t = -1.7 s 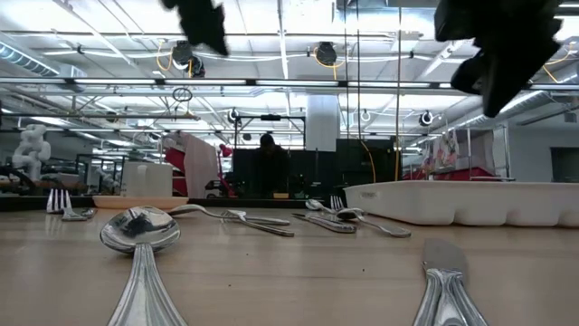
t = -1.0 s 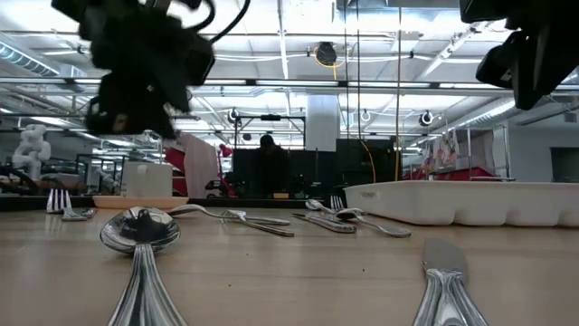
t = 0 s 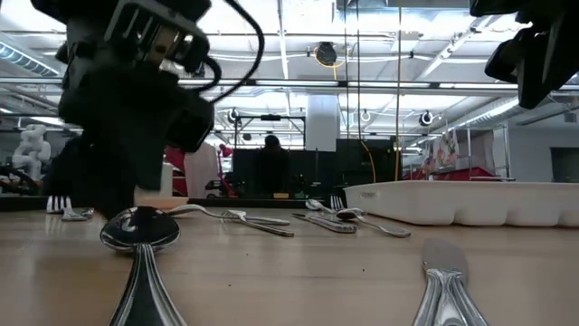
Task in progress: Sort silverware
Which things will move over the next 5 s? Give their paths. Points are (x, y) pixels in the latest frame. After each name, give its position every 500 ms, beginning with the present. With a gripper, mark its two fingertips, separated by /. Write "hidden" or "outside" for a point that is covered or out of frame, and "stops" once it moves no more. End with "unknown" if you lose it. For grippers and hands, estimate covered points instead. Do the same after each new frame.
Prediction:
large silver spoon: (143, 266) (219, 192) (296, 117) (358, 83) (398, 109) (439, 136) (414, 122) (441, 87) (430, 95) (415, 105) (410, 96)
robot's left gripper: (127, 235)/(152, 199) (153, 246)/(155, 243) (267, 135)/(267, 134) (342, 68)/(342, 67) (368, 84)/(368, 84) (404, 125)/(404, 124) (382, 113)/(382, 112) (400, 72)/(400, 72) (393, 80)/(393, 80) (379, 95)/(379, 94) (384, 77)/(384, 76)
robot's right gripper: (549, 92)/(528, 108) (545, 101)/(528, 113) (553, 30)/(545, 41) outside/(518, 15) outside outside (495, 58)/(495, 64) (428, 56)/(431, 66) (406, 76)/(406, 87) (411, 53)/(411, 67) (403, 74)/(401, 86)

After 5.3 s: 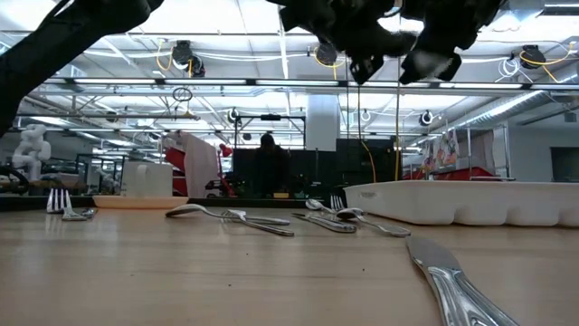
large silver spoon: (422, 56) (439, 44) (456, 50) (459, 52) (463, 55) (462, 52) (458, 44) (455, 35) (490, 46) hidden (546, 8)
robot's left gripper: (397, 45)/(397, 45) (398, 35)/(398, 34) (408, 33)/(408, 32) (414, 28)/(414, 27) (411, 32)/(414, 20) (363, 34)/(366, 18) outside (224, 24)/(225, 12) (216, 73)/(218, 62) (216, 71)/(218, 58) (217, 69)/(218, 55)
robot's right gripper: (402, 70)/(400, 82) (436, 36)/(436, 50) (422, 32)/(421, 46) (416, 36)/(416, 43) (417, 42)/(417, 42) (419, 42)/(419, 42) (421, 34)/(421, 34) outside (463, 48)/(463, 48) outside outside

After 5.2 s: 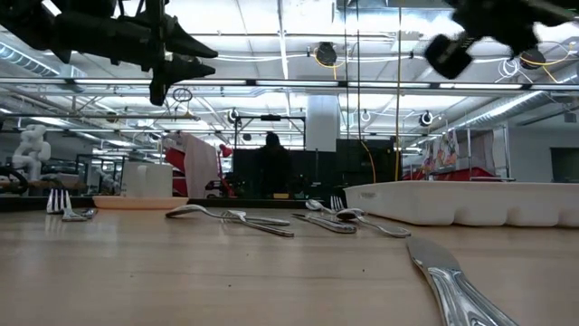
large silver spoon: (546, 8) (499, 130) (504, 144) hidden hidden hidden hidden hidden hidden hidden hidden
robot's left gripper: (217, 70)/(219, 55) (215, 76)/(218, 63) (216, 80)/(220, 67) (216, 80)/(220, 67) (216, 80)/(220, 67) (216, 79)/(220, 66) (215, 86)/(218, 73) (215, 86)/(218, 73) (217, 76)/(220, 62) stops
robot's right gripper: outside (461, 103)/(461, 103) (467, 142)/(467, 142) (486, 177)/(486, 177) (486, 200)/(486, 200) (485, 204)/(489, 205) (472, 194)/(485, 199) (464, 173)/(477, 180) (388, 51)/(395, 59) (338, 112)/(343, 114) (332, 155)/(331, 155)

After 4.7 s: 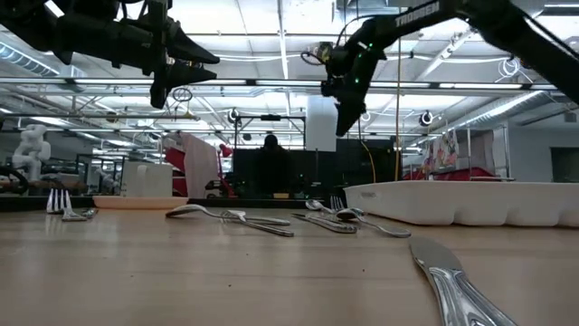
silver fork: (341, 212) (341, 212) (341, 212) (341, 212) (341, 212) (341, 212) (337, 206) (321, 190) (326, 156) (359, 104) (419, 119)
robot's left gripper: (218, 75)/(220, 61) (216, 80)/(220, 67) (213, 89)/(217, 77) (213, 91)/(217, 79) (212, 92)/(217, 80) (210, 97)/(215, 86) stops
robot's right gripper: (337, 135)/(339, 136) (331, 166)/(330, 166) (329, 176)/(328, 176) (338, 189)/(337, 190) (335, 195)/(333, 196) (337, 203)/(337, 203) (338, 191)/(338, 191) (321, 165)/(321, 165) (328, 125)/(328, 125) (358, 64)/(358, 64) (404, 85)/(404, 85)

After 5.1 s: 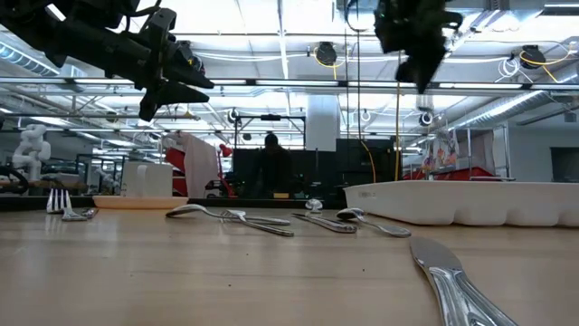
silver fork: (431, 122) (440, 144) (435, 165) (425, 182) hidden hidden hidden hidden hidden hidden hidden
robot's left gripper: (210, 99)/(214, 86) (210, 99)/(214, 87) (209, 101)/(214, 89) (209, 102)/(213, 90) (209, 101)/(213, 88) (214, 67)/(213, 53) (232, 132)/(222, 127) (251, 169)/(237, 168) (249, 204)/(232, 207) (252, 210)/(235, 214) (254, 218)/(241, 221)
robot's right gripper: (422, 93)/(422, 93) (426, 113)/(426, 113) (417, 145)/(417, 145) (412, 172)/(412, 172) (417, 178)/(412, 182) (393, 134)/(387, 141) (388, 61)/(383, 70) (398, 54)/(393, 65) stops

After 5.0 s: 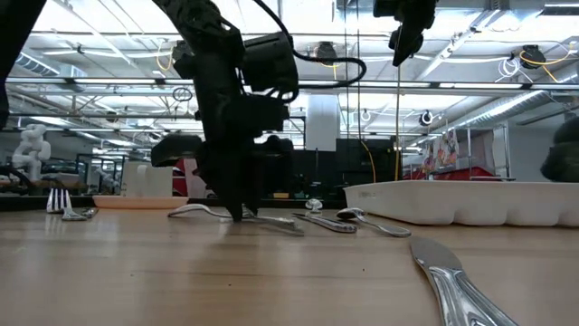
silver fork: (268, 222) (286, 206) (292, 89) (299, 60) (309, 64) (327, 65) (326, 68) hidden hidden hidden hidden
robot's left gripper: (254, 218)/(241, 221) (250, 207)/(249, 208) (246, 127)/(246, 127) (249, 95)/(249, 95) (251, 94)/(251, 93) (270, 105)/(270, 105) (237, 104)/(237, 104) (271, 29)/(271, 29) outside outside outside
robot's right gripper: (399, 54)/(396, 66) (399, 54)/(397, 66) (406, 25)/(403, 45) (379, 7)/(376, 33) (360, 39)/(357, 66) (366, 27)/(361, 58) (432, 16)/(416, 53) outside outside outside outside

